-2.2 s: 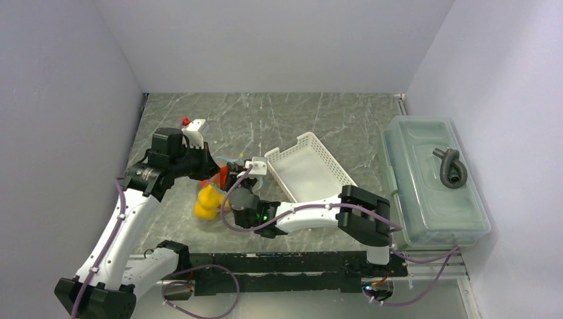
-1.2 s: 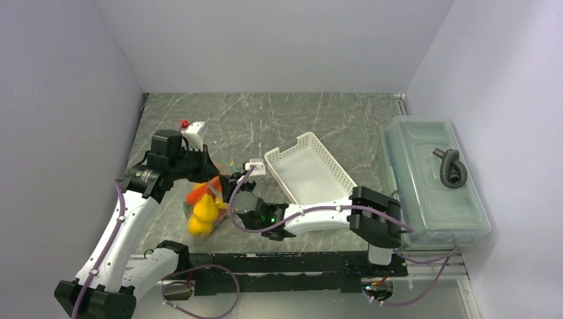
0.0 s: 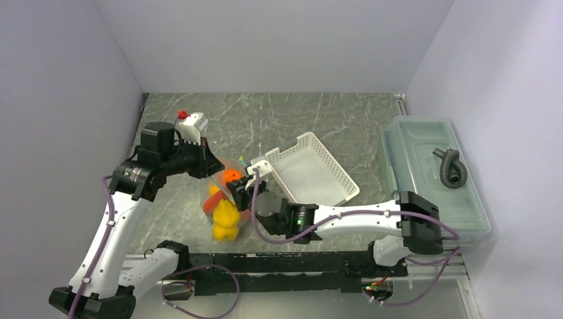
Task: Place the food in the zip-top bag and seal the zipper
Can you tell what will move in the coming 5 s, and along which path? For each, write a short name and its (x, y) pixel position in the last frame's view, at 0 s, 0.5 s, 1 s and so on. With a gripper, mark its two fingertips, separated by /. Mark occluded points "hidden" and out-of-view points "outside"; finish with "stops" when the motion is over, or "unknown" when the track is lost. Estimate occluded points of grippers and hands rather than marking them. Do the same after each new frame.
clear zip-top bag with blue zipper: (226, 199) (215, 186) (222, 182) (233, 179) (233, 181) (236, 186) (240, 192) (244, 198) (247, 205) (243, 215) (244, 219)
toy orange: (232, 178) (228, 172) (234, 172) (243, 173) (243, 175) (246, 180) (251, 186) (257, 193) (260, 199) (254, 207) (256, 209)
toy carrot: (216, 199) (210, 181) (220, 177) (233, 176) (231, 182) (231, 187) (235, 192) (239, 198) (242, 204) (240, 214) (241, 218)
yellow toy pear: (226, 213) (207, 198) (211, 194) (223, 194) (217, 195) (217, 200) (220, 205) (224, 209) (227, 214) (224, 223) (225, 225)
yellow toy mango: (241, 211) (226, 205) (231, 201) (242, 196) (247, 195) (251, 199) (254, 207) (256, 214) (257, 223) (250, 234) (251, 237)
yellow toy lemon: hidden hidden hidden (248, 162) (241, 165) (242, 170) (248, 176) (256, 181) (262, 186) (259, 193) (262, 197)
robot's left gripper: (224, 165)/(224, 165) (228, 159)/(228, 159) (233, 157)/(233, 157) (230, 157)/(230, 157) (230, 159)/(230, 159) (232, 165)/(232, 165) (236, 170)/(236, 170) (239, 176)/(239, 176) (241, 184)/(241, 184) (243, 195)/(243, 195) (244, 198)/(244, 198)
robot's right gripper: (229, 183)/(230, 183) (225, 193)/(227, 193) (228, 192)/(229, 191) (230, 189)/(243, 183) (244, 183)/(259, 175) (260, 184)/(278, 173) (271, 189)/(287, 171) (276, 206)/(283, 183) (274, 219)/(271, 197) (264, 213)/(259, 200) (266, 210)/(263, 204)

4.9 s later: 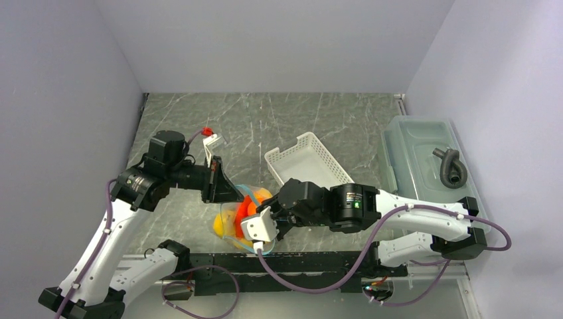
clear zip-top bag with blue zipper: (245, 219) (243, 220) (248, 220) (252, 225) (262, 236) (259, 232) (251, 222) (247, 215) stops
toy orange: (256, 209) (256, 210) (260, 210) hidden (274, 232) (268, 224) (258, 213) (253, 205) stops
toy carrot: (241, 218) (240, 219) (243, 220) (243, 233) (249, 240) (245, 232) (238, 218) (233, 210) (234, 212) stops
yellow toy pear: (225, 225) (222, 226) (231, 226) (238, 227) hidden hidden hidden hidden hidden hidden hidden
yellow toy mango: (252, 237) (251, 238) (256, 237) (261, 240) (260, 253) (251, 247) (240, 235) (234, 227) stops
yellow toy lemon: (262, 197) (260, 199) (267, 198) hidden (296, 230) (290, 224) (280, 217) (275, 209) (276, 199) (275, 201) (277, 204)
robot's left gripper: (244, 198)/(244, 198) (243, 199)/(243, 199) (243, 198)/(243, 198) (237, 193)/(241, 202) (243, 188)/(244, 207) (248, 187)/(246, 208) (248, 191)/(244, 213) (248, 191)/(245, 213) (246, 192)/(246, 213) (245, 195)/(246, 201) (246, 198)/(246, 198)
robot's right gripper: (265, 211)/(263, 203) (266, 210)/(265, 209) (271, 204)/(270, 203) (273, 206)/(273, 205) (275, 214)/(275, 213) (264, 213)/(264, 212) (255, 205)/(256, 204) (254, 186)/(254, 185) (251, 185)/(252, 184) (248, 183)/(248, 182) (250, 187)/(254, 180)

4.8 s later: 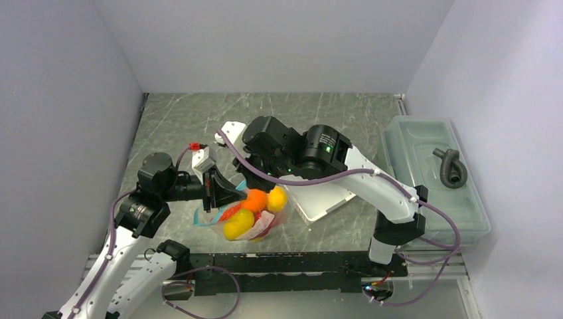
clear zip-top bag with blue zipper: (246, 211) (245, 218) (245, 222) (245, 225) (245, 226) (261, 223) (261, 225) (260, 227) (259, 226) stops
toy orange: (254, 200) (255, 210) (256, 215) (255, 218) (253, 219) (261, 216) (261, 218) (260, 220) (258, 218) stops
toy carrot: (230, 211) (229, 216) (229, 219) (229, 220) (227, 221) (239, 219) (238, 221) (236, 222) (233, 219) stops
yellow toy mango: (238, 225) (234, 230) (232, 233) (231, 235) (231, 236) (241, 234) (240, 235) (238, 237) (235, 234) (234, 232) (233, 229)
yellow toy lemon: (276, 199) (277, 213) (278, 221) (278, 225) (279, 225) (286, 220) (286, 223) (285, 226) (283, 224) stops
robot's left gripper: (246, 195)/(246, 195) (246, 204)/(246, 204) (246, 209)/(246, 209) (245, 210)/(245, 210) (245, 210)/(245, 210) (245, 208)/(243, 215) (241, 192)/(238, 216) (242, 184)/(241, 205) (245, 183)/(244, 202) (245, 188)/(244, 201) (245, 197)/(245, 197)
robot's right gripper: (250, 183)/(251, 182) (264, 197)/(270, 175) (265, 209)/(266, 184) (253, 210)/(254, 192) (251, 205)/(251, 205) (252, 207)/(252, 207) (250, 208)/(250, 208) (249, 211)/(249, 211) (246, 208)/(246, 207) stops

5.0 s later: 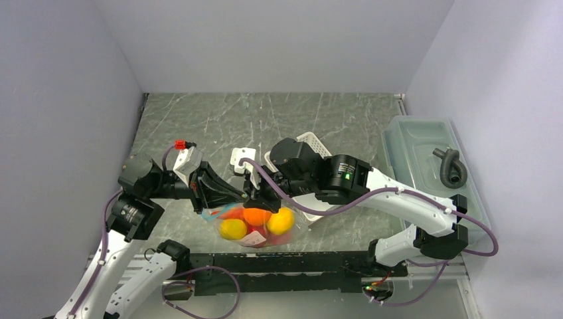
clear zip-top bag with blue zipper: (256, 222) (258, 224) (275, 217) (292, 211) (298, 206) (303, 198) (311, 195) (308, 196) (300, 199) (291, 205) (281, 218)
toy orange: (257, 214) (259, 215) (273, 207) (291, 200) (300, 193) (311, 185) (321, 182) (319, 183) (310, 187) (299, 195) (285, 208)
toy carrot: (234, 214) (236, 216) (251, 205) (263, 202) (270, 195) (281, 190) (289, 187) (288, 186) (282, 185) (274, 189) (261, 204)
yellow toy pear: hidden hidden hidden hidden (289, 232) (298, 226) (306, 224) (307, 224) hidden hidden hidden
yellow toy mango: (233, 229) (234, 230) (247, 219) (263, 216) (272, 210) (284, 206) (294, 202) (291, 200) (281, 199) (269, 203) (256, 218)
yellow toy lemon: (281, 221) (282, 225) (296, 220) (314, 213) (324, 206) (336, 198) (345, 195) (342, 197) (331, 205) (319, 213) (306, 224)
robot's left gripper: (245, 197)/(245, 197) (245, 195)/(245, 195) (245, 195)/(245, 195) (245, 196)/(245, 196) (245, 195)/(245, 195) (244, 196)/(244, 196) (241, 199)/(241, 199) (240, 194)/(241, 205) (237, 180)/(242, 208) (235, 171)/(241, 199) (237, 172)/(242, 202)
robot's right gripper: (244, 205)/(244, 205) (245, 203)/(245, 203) (259, 195)/(259, 195) (281, 182)/(281, 182) (297, 172)/(297, 172) (316, 163)/(316, 163) (327, 160)/(327, 160) (328, 156)/(328, 156) (311, 162)/(311, 162) (292, 175)/(292, 175) (271, 191)/(271, 191)

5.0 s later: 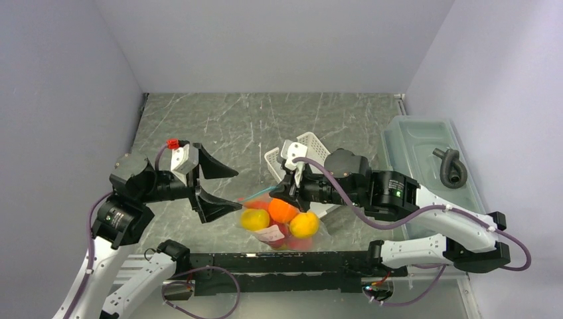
clear zip-top bag with blue zipper: (281, 219) (268, 215) (263, 216) (266, 213) (247, 205) (233, 180) (209, 163) (186, 145) (202, 152) (213, 168) (218, 176)
toy orange: (283, 209) (269, 205) (266, 206) (270, 204) (261, 193) (244, 167) (213, 147) (177, 128) (199, 129) hidden hidden
toy carrot: (259, 205) (244, 202) (243, 203) (248, 199) hidden hidden hidden hidden hidden hidden (214, 181)
yellow toy pear: hidden hidden hidden hidden (238, 226) (229, 209) (208, 191) (189, 171) (195, 176) (204, 182) (207, 191)
yellow toy mango: (254, 219) (243, 219) (237, 219) (240, 213) (229, 206) (220, 188) (199, 174) hidden hidden (219, 178) (220, 189)
yellow toy lemon: (304, 225) (294, 219) (290, 219) (292, 218) (279, 209) (263, 175) (227, 149) hidden hidden hidden (218, 150)
robot's left gripper: (238, 173)/(242, 203) (242, 182)/(243, 211) (243, 190)/(243, 207) (244, 198)/(244, 198) (242, 190)/(242, 190) (229, 167)/(229, 167) (203, 145)/(203, 145) (182, 128)/(182, 128) (202, 141)/(202, 141) (224, 159)/(224, 159) (231, 179)/(235, 181)
robot's right gripper: (270, 192)/(270, 192) (256, 192)/(256, 191) (253, 192)/(253, 192) (255, 191)/(255, 191) (269, 178)/(272, 171) (277, 174)/(284, 164) (281, 180)/(289, 169) (278, 185)/(286, 174) (284, 187)/(292, 176) stops

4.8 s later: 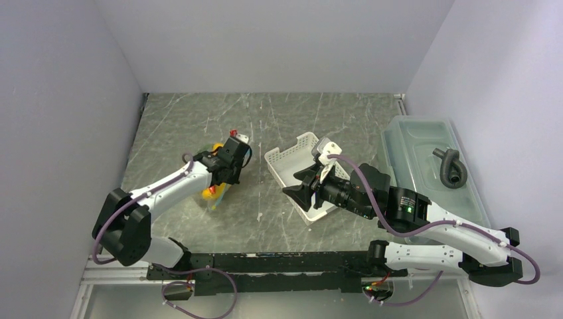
clear zip-top bag with blue zipper: (218, 174) (218, 179) (216, 179) (216, 179) (217, 180) (224, 183) stops
toy orange: hidden hidden (230, 165) (230, 165) (231, 166) (242, 173) (246, 176) stops
toy carrot: (214, 179) (214, 185) (212, 182) (210, 181) (212, 179) (225, 181) (231, 182) stops
yellow toy mango: (220, 188) (221, 192) (220, 192) (220, 192) (221, 193) (226, 197) (228, 199) stops
yellow toy lemon: (218, 150) hidden hidden (222, 153) (223, 154) (228, 157) stops
robot's left gripper: (230, 177)/(231, 177) (231, 178)/(243, 181) (220, 163)/(236, 165) (198, 149)/(204, 149) (202, 155)/(204, 155) (215, 169)/(216, 169) (215, 175)/(217, 174) (205, 157)/(213, 156) (207, 150)/(222, 152) (212, 153)/(234, 163) (224, 159)/(242, 171)
robot's right gripper: (283, 188)/(294, 174) (283, 188)/(295, 173) (284, 187)/(295, 173) (285, 186)/(294, 174) (289, 185)/(298, 173) (291, 185)/(300, 173) (288, 186)/(298, 173) (288, 186)/(300, 172) (284, 180)/(298, 167) (284, 168)/(302, 157) (287, 167)/(312, 156)

